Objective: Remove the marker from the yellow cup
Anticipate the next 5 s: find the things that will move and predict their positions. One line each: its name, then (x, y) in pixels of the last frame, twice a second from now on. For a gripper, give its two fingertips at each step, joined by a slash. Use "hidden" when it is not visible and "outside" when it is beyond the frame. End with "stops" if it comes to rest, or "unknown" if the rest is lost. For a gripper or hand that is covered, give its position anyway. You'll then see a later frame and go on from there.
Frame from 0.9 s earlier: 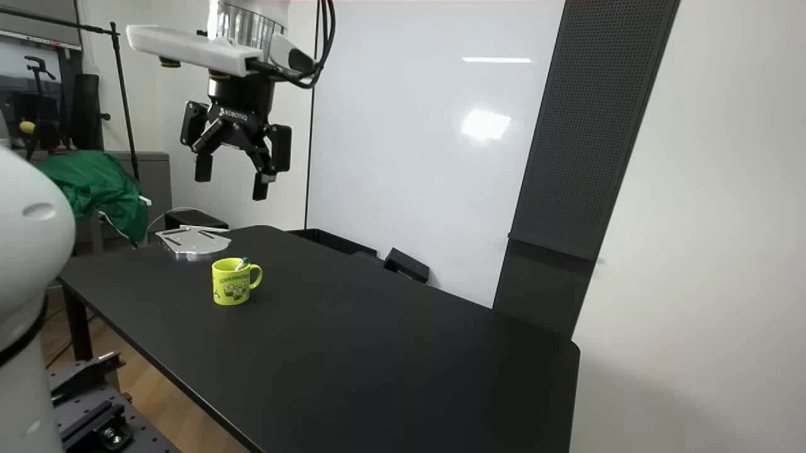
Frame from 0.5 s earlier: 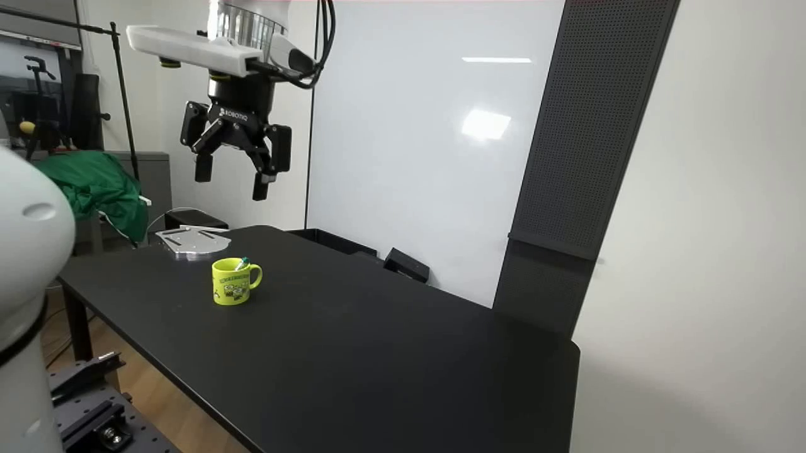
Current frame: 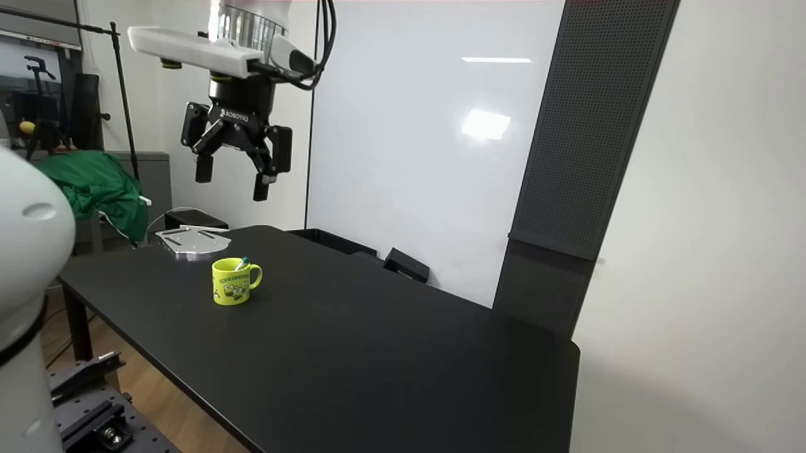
gripper: (260, 199)/(208, 182) (287, 203)/(240, 190) (306, 194)/(268, 183) (293, 192)/(270, 180) (280, 198)/(269, 186) (281, 198)/(270, 185) (278, 202)/(269, 190) (270, 214)/(268, 201) (265, 230)/(261, 220) (260, 238)/(254, 228) (254, 244)/(246, 235)

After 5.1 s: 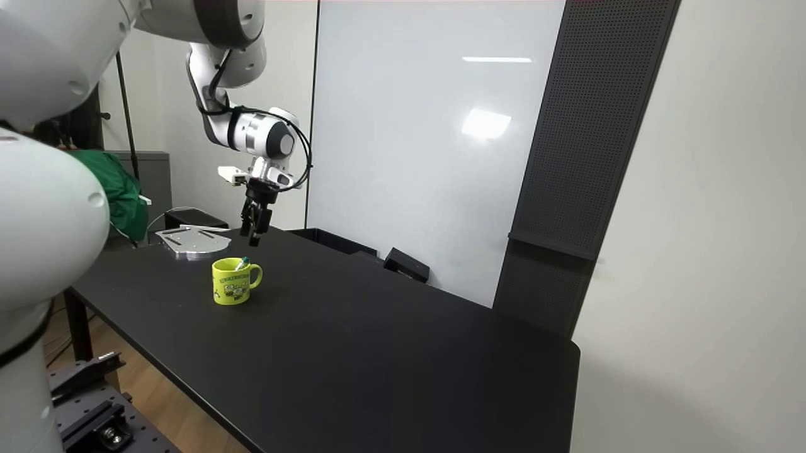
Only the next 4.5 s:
white marker with green cap: (234, 276) (234, 276) (234, 276) (234, 276) (234, 274) (235, 265) (245, 244) (269, 217) (303, 228) (326, 264)
gripper: (253, 246)/(244, 237) (254, 252)/(244, 242) (254, 256)/(243, 246) (253, 260)/(242, 250) (250, 261)/(244, 256) (250, 259)/(248, 257) (259, 229)/(256, 226) (282, 202)/(279, 199) (316, 213)/(314, 210) (342, 251)/(340, 248)

